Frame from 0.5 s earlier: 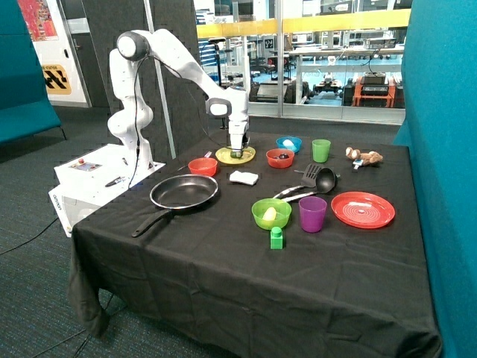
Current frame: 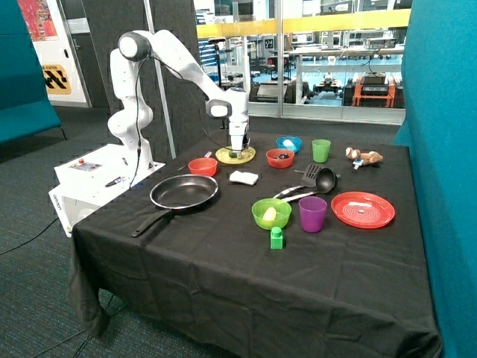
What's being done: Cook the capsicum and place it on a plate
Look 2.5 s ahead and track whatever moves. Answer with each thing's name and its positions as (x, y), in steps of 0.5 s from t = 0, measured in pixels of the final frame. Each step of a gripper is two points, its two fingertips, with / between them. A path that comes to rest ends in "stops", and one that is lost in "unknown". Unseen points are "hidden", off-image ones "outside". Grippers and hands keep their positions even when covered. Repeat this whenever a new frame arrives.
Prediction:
gripper: (241, 157)/(242, 153) (240, 156)/(242, 149) (237, 152)/(240, 145) (234, 147)/(237, 141) (228, 142)/(234, 136) (223, 142)/(230, 136)

